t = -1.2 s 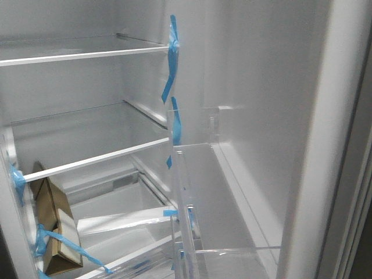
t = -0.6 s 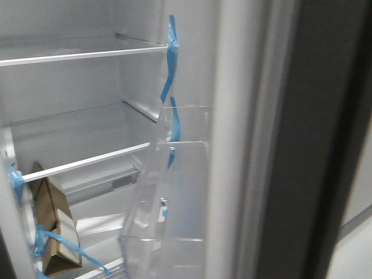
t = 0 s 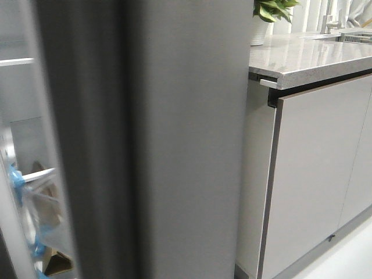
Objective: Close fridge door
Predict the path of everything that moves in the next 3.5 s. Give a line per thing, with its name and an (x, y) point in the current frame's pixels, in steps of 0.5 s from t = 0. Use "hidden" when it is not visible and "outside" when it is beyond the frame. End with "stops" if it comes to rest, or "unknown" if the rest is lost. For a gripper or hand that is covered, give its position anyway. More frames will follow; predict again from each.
gray fridge door: (145, 138) (126, 137) stops

